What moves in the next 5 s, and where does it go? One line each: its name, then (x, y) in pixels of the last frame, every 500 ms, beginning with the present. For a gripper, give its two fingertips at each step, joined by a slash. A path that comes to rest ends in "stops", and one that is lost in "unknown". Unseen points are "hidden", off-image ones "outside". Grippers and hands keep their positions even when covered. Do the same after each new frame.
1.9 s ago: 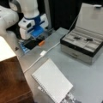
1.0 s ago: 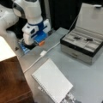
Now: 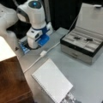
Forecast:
gripper: (42, 44)/(42, 44) (43, 46)/(43, 46) (44, 47)/(44, 47) (46, 50)/(46, 50) (47, 52)/(47, 52) (48, 53)/(48, 53) (48, 54)/(48, 54) (48, 54)/(48, 54) (47, 50)/(47, 50) (44, 46)/(44, 46) (44, 47)/(44, 47)

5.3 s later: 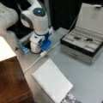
gripper: (44, 48)/(44, 48) (45, 49)/(45, 49) (45, 51)/(45, 51) (46, 52)/(46, 52) (47, 53)/(47, 53) (47, 51)/(47, 51) (43, 44)/(43, 44) (38, 37)/(38, 37) (36, 33)/(36, 33) (36, 32)/(36, 32) (35, 31)/(35, 31)

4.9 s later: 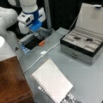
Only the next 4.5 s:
gripper: (35, 32)/(35, 32) (35, 32)/(35, 32) (34, 34)/(34, 34) (35, 35)/(35, 35) (36, 36)/(39, 34) (35, 37)/(45, 31) (37, 38)/(48, 32) (41, 39)/(52, 32) (44, 39)/(55, 32) (46, 39)/(57, 32)

